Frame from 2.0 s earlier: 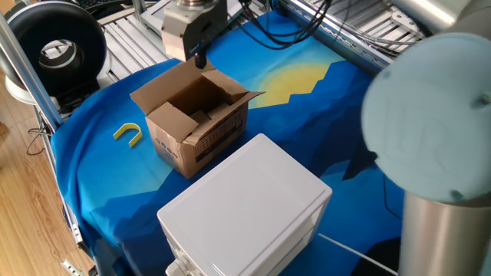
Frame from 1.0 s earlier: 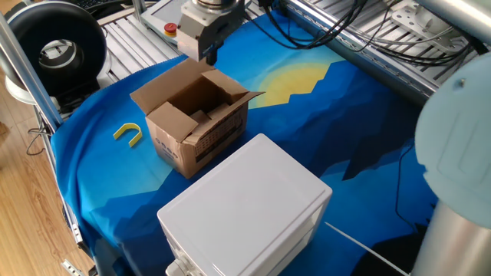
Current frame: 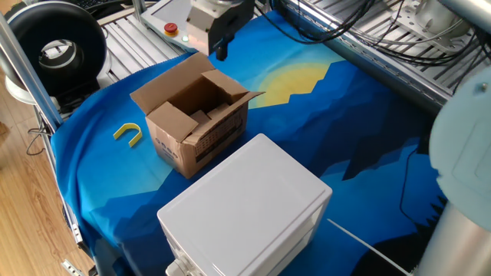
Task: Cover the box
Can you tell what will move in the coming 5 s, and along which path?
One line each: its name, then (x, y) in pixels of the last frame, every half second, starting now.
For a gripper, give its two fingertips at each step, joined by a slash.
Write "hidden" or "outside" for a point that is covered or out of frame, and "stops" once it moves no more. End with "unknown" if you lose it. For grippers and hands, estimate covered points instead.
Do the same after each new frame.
gripper: (220, 58)/(222, 56) (234, 51)/(237, 50) (239, 46)/(241, 44) (216, 47)/(219, 45) (198, 54)/(200, 52) (193, 63)/(196, 61) (195, 66)/(198, 65) (189, 71)/(191, 70) (194, 68)/(196, 67) (201, 66)/(203, 64) (198, 82)/(200, 80)

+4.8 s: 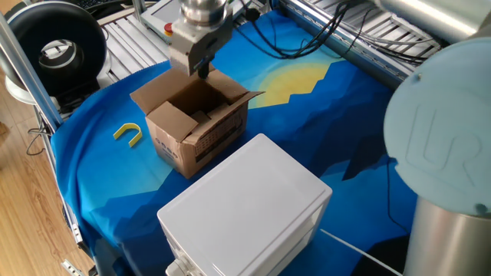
gripper: (202, 74)/(204, 72) (197, 90)/(198, 88) (202, 88)/(204, 86) (205, 93)/(206, 91) (198, 104)/(200, 102) (180, 101)/(182, 99) (170, 94)/(172, 92) (196, 81)/(197, 79) (217, 87)/(218, 85) stops

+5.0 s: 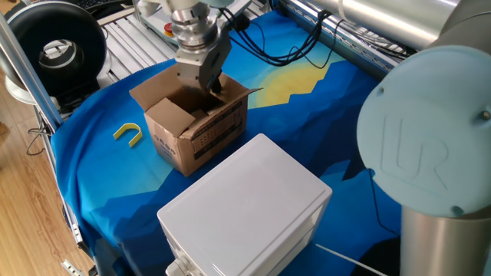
gripper: (217, 89)/(218, 87) (209, 95)/(211, 93) (191, 95)/(193, 93) (167, 82)/(169, 80) (123, 57)/(126, 56) (131, 50)/(134, 48) (151, 62)/(153, 61) (157, 71)/(159, 69) (159, 72)/(161, 70) (161, 74)/(163, 72) (165, 75)/(167, 74)

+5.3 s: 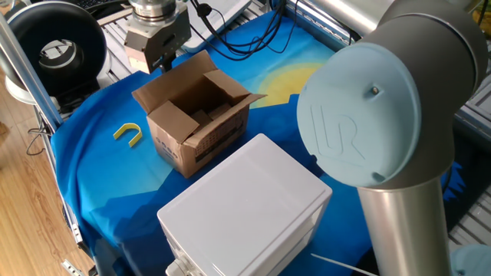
brown cardboard box: (197, 113) (197, 113) (197, 113) (198, 113) (199, 115) (201, 117) (203, 119) (204, 121) (204, 123) stops
gripper: (167, 76)/(169, 75) (169, 77)/(171, 75) (171, 77)/(173, 75) (175, 79)/(177, 77) (179, 81)/(182, 79) (182, 84)/(184, 82) (183, 87)/(185, 85) (187, 88)/(190, 86) (189, 93)/(192, 92) (193, 99)/(195, 97) (191, 105)/(193, 103)

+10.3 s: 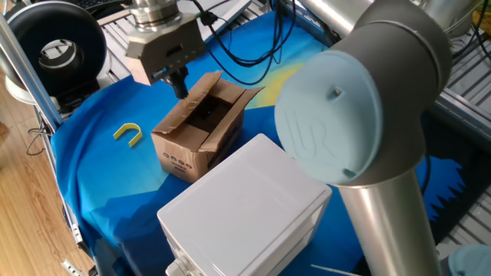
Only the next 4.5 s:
gripper: (184, 98)/(186, 96) (161, 89)/(164, 87) (156, 80)/(158, 78) (137, 72)/(140, 71) (130, 70)/(133, 68) (120, 72)/(123, 71) (138, 66)/(140, 65) (140, 65)/(143, 64) (164, 69)/(166, 67) (193, 81)/(195, 80)

